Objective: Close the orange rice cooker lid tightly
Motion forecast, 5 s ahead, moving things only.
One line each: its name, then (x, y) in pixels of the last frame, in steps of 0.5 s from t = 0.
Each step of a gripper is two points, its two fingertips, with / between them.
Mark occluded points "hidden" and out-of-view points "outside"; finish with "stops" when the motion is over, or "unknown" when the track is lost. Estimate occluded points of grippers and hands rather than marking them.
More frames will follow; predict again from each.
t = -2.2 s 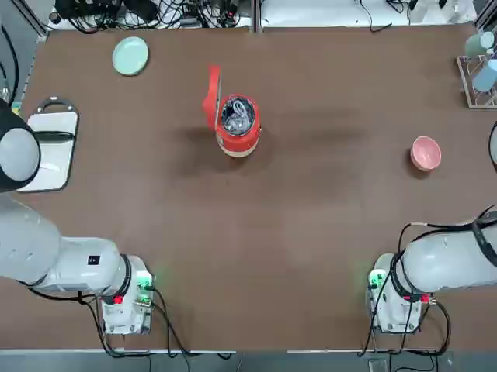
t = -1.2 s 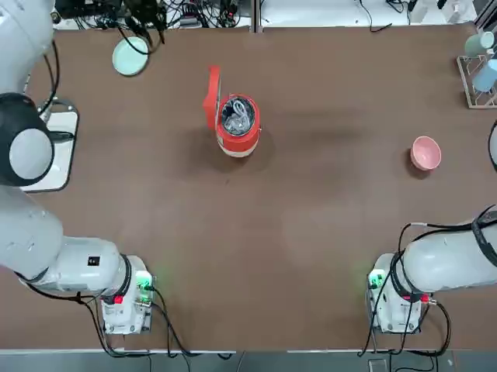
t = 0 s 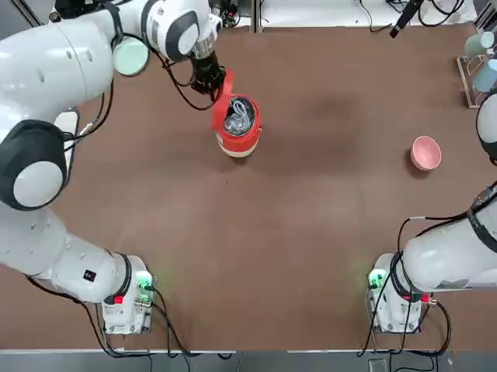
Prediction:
orange rice cooker lid: (221, 100) (235, 105) (236, 109) stops
left gripper: (213, 100)/(217, 98) (230, 109)/(234, 107) (232, 108)/(236, 106) (227, 97)/(235, 94) (180, 42)/(204, 39) (115, 23)/(148, 20) (92, 20)/(127, 17) (81, 19)/(116, 16) outside outside outside
right gripper: (391, 36)/(394, 33) (360, 57)/(360, 36) (325, 74)/(326, 52) (301, 91)/(302, 70) (292, 109)/(291, 86) (277, 118)/(277, 99) (271, 127)/(271, 110) (267, 136)/(268, 120) (265, 139)/(266, 122) stops

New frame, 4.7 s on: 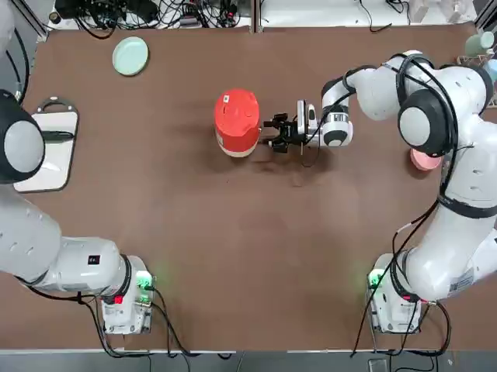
right gripper: (262, 141)/(263, 124) (261, 139)/(262, 122) (259, 140)/(260, 124) (258, 140)/(259, 125) (258, 138)/(259, 125) (259, 135)/(259, 126) (259, 135)/(259, 125) (267, 126)/(268, 111) (282, 110)/(283, 88) (303, 91)/(304, 67) (326, 70)/(331, 53)

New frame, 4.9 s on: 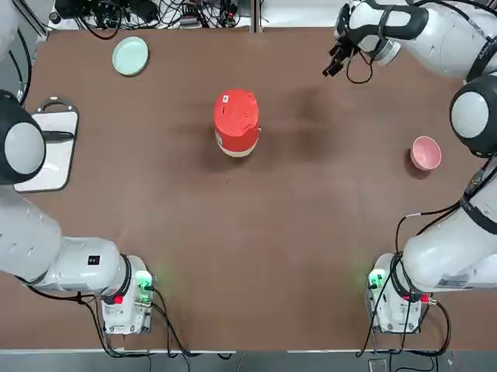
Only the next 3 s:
right gripper: (324, 74)/(329, 54) (333, 54)/(335, 48) (345, 48)/(354, 44) (356, 41)/(372, 40) (371, 33)/(394, 33) (391, 28)/(417, 25) (408, 25)/(435, 19)

